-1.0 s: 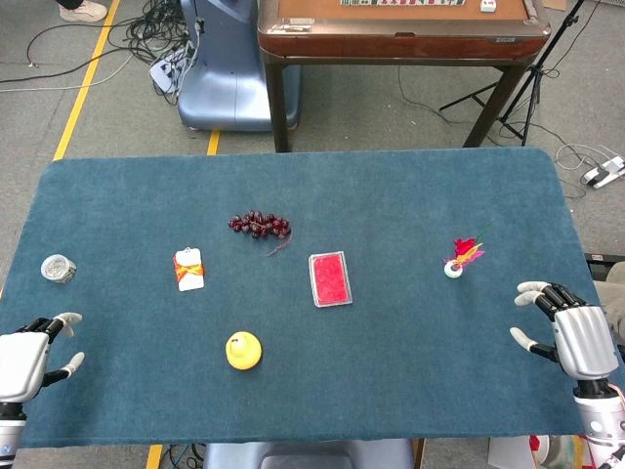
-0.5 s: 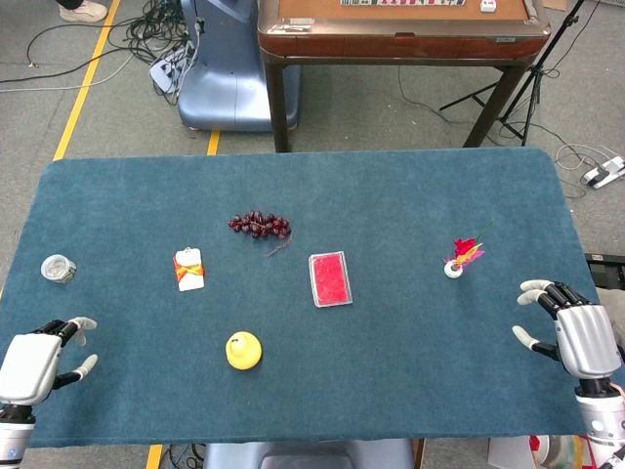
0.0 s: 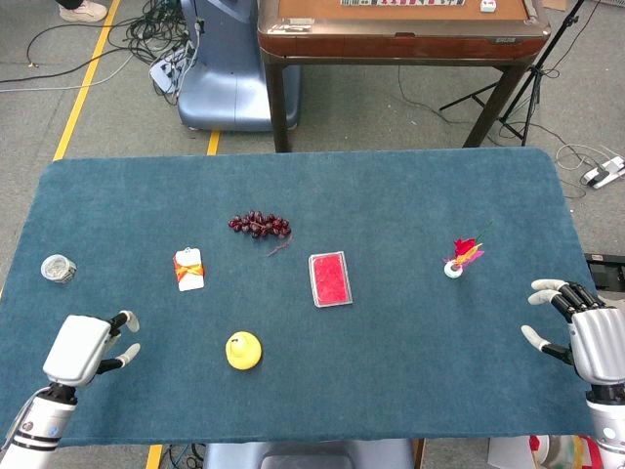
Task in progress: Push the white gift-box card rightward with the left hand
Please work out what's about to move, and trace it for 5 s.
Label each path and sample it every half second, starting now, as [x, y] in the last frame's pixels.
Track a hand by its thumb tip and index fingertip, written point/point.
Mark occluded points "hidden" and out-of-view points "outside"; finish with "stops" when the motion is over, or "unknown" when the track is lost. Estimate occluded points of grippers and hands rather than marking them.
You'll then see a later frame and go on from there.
white gift-box card with orange ribbon: [188, 269] [188, 269] [188, 269] [188, 269] [188, 269] [188, 269] [188, 269] [189, 269] [195, 268] [205, 267] [211, 271]
left robot hand: [138, 346]/[136, 327] [164, 328]/[167, 307] [173, 314]/[182, 286] [170, 306]/[181, 277] [165, 300]/[175, 272] [161, 297]/[170, 270] [163, 294]/[171, 268] [168, 294]/[174, 267] [176, 295]/[181, 267] [190, 297]/[196, 271] [200, 301]/[208, 274]
right robot hand: [522, 328]/[529, 300] [531, 327]/[539, 300] [530, 328]/[537, 300] [530, 329]/[538, 301] [531, 329]/[539, 302] stops

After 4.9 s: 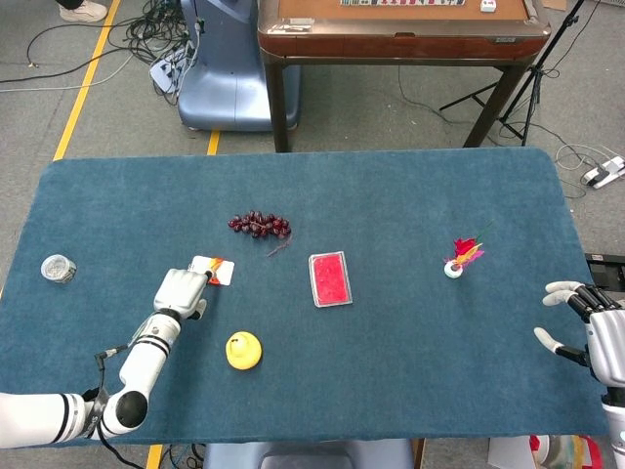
white gift-box card with orange ribbon: [211, 271] [211, 271] [211, 271] [211, 271] [211, 271] [219, 275] [232, 284] [244, 293] [250, 297] stops
left robot hand: [204, 302]/[212, 276] [183, 295]/[191, 268] [177, 291]/[183, 264] [181, 289]/[186, 261] [185, 290]/[190, 262] [194, 293]/[200, 265] [206, 299]/[215, 272] [218, 306]/[227, 278] [227, 310]/[237, 283] [217, 292]/[229, 259] [158, 286]/[170, 251]

